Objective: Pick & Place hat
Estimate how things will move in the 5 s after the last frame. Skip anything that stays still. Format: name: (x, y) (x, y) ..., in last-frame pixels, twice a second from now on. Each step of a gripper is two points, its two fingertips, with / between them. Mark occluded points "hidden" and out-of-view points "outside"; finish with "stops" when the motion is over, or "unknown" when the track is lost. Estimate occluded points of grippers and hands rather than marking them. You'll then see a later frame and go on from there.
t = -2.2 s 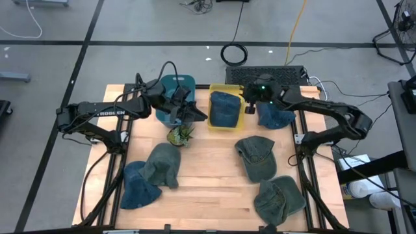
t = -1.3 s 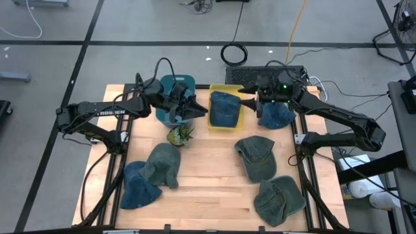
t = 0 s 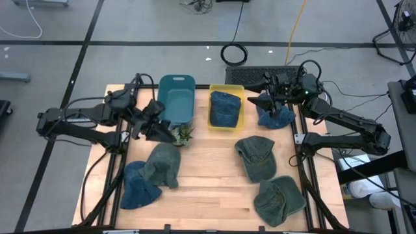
blue denim cap: (139, 186) (139, 186) (139, 186) (139, 186) (139, 186) (139, 186) (139, 186) (137, 190) (134, 198) (131, 205) (145, 181)
robot's left gripper: (176, 142)/(172, 143) (168, 148)/(168, 151) (150, 160)/(153, 164) (140, 163)/(143, 171) (134, 167)/(137, 179) (132, 171)/(136, 183) (129, 173)/(133, 186) (127, 172)/(132, 183) (122, 186)/(122, 186) (128, 199)/(128, 200) (154, 184)/(154, 184)
robot's right gripper: (248, 96)/(246, 87) (248, 97)/(246, 87) (249, 102)/(246, 92) (249, 101)/(246, 92) (250, 100)/(245, 93) (252, 99)/(246, 92) (252, 99)/(246, 92) (252, 99)/(246, 92) (252, 99)/(246, 92) (253, 98)/(246, 93) (261, 98)/(255, 88)

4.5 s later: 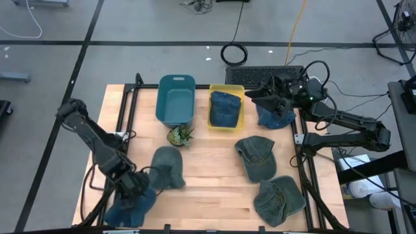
blue denim cap: (131, 205) (145, 181) (160, 157) (174, 133) (178, 106) (188, 93) (197, 93) (200, 97) (201, 98) (206, 92) (221, 88)
robot's left gripper: (128, 199)/(128, 200) (154, 184)/(154, 184) (166, 154)/(166, 154) (174, 131)/(174, 131) (177, 102)/(177, 102) (189, 93)/(189, 93) (197, 96)/(197, 96) (198, 99)/(198, 99) (202, 103)/(202, 103) (201, 104)/(201, 105) (201, 103)/(198, 106)
robot's right gripper: (253, 98)/(246, 93) (261, 98)/(255, 88) (258, 97)/(257, 84) (250, 108)/(252, 88) (235, 113)/(239, 94) (226, 113)/(229, 97) (213, 109)/(217, 94) (211, 110)/(214, 96) (208, 114)/(209, 110) (212, 104)/(212, 103) (232, 101)/(232, 100)

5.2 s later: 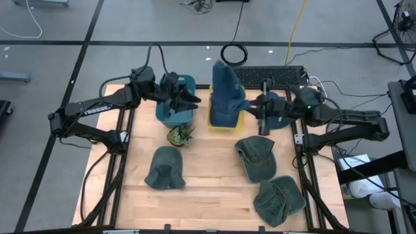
blue denim cap: (228, 88) (232, 100) (223, 99) (217, 98) (213, 100) (209, 101) (207, 100) (202, 105) (205, 106) (212, 113) (215, 119)
robot's left gripper: (201, 101)/(197, 107) (201, 98)/(197, 106) (202, 98)/(196, 108) (202, 107)/(195, 116) (199, 112)/(196, 116) (193, 119)/(192, 120) (187, 118)/(186, 118) (182, 121)/(181, 121) (187, 119)/(187, 119) (197, 127)/(197, 128) (202, 133)/(202, 133)
robot's right gripper: (240, 104)/(240, 103) (247, 110)/(247, 110) (237, 108)/(237, 108) (231, 107)/(230, 107) (230, 108)/(230, 107) (228, 104)/(224, 98) (245, 115)/(236, 108) (253, 94)/(246, 88) (244, 96)/(239, 90) (243, 93)/(239, 87) (240, 97)/(236, 90)

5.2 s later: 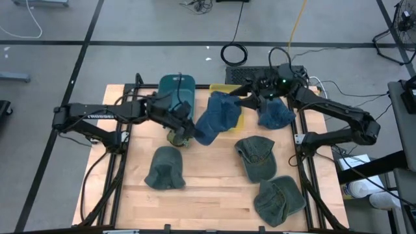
blue denim cap: (216, 121) (216, 124) (214, 124) (214, 125) (216, 123) (227, 115) (233, 107) (229, 103) (225, 103) (225, 107) (224, 110)
robot's left gripper: (204, 135)/(204, 135) (203, 140)/(203, 140) (203, 140)/(203, 140) (203, 140)/(203, 140) (203, 138)/(203, 140) (203, 124)/(204, 129) (204, 119)/(205, 124) (204, 121)/(205, 126) stops
robot's right gripper: (234, 101)/(231, 93) (228, 107)/(224, 98) (221, 111)/(218, 101) (219, 114)/(217, 108) (226, 110)/(225, 110) (240, 106)/(240, 105) (246, 94)/(246, 93) (234, 94)/(234, 94) (229, 90)/(229, 89) (227, 97)/(227, 97) (226, 100)/(226, 100)

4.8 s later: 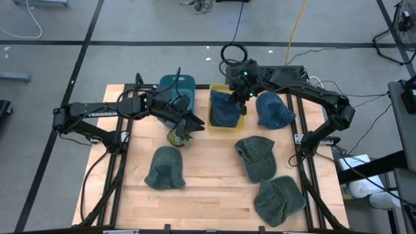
robot's left gripper: (204, 124)/(204, 129) (204, 124)/(204, 129) (205, 122)/(205, 128) (206, 121)/(205, 126) (206, 123)/(205, 128) (205, 123)/(204, 129) (206, 123)/(205, 128) (207, 120)/(205, 127) (207, 112)/(207, 119) (206, 105)/(207, 112) (206, 103)/(208, 111)
robot's right gripper: (226, 102)/(226, 102) (225, 104)/(225, 104) (227, 106)/(227, 105) (221, 114)/(221, 113) (223, 114)/(223, 107) (224, 106)/(225, 95) (225, 100)/(228, 90) (231, 99)/(234, 89) (235, 103)/(240, 93) (235, 112)/(241, 101) (238, 113)/(245, 102)

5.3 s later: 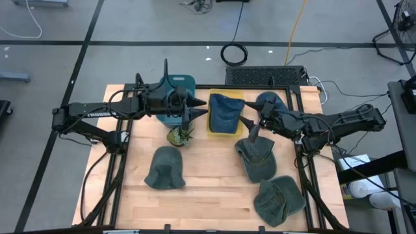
blue denim cap: (274, 111) (274, 111) (274, 111) (274, 111) (274, 111) (274, 111) (274, 111) (274, 111) (273, 111) (273, 101) (274, 85)
robot's left gripper: (206, 103)/(208, 111) (206, 103)/(208, 111) (206, 103)/(208, 111) (206, 104)/(208, 111) (206, 105)/(208, 112) (206, 110)/(207, 116) (204, 114)/(206, 119) (202, 117)/(203, 123) stops
robot's right gripper: (238, 114)/(245, 103) (247, 96)/(258, 89) (257, 73)/(270, 69) (267, 71)/(277, 72) (272, 89)/(280, 94) (269, 95)/(275, 101) (270, 98)/(275, 105) (270, 101)/(274, 108) (270, 105)/(270, 106) (273, 97)/(273, 97) (274, 82)/(274, 82)

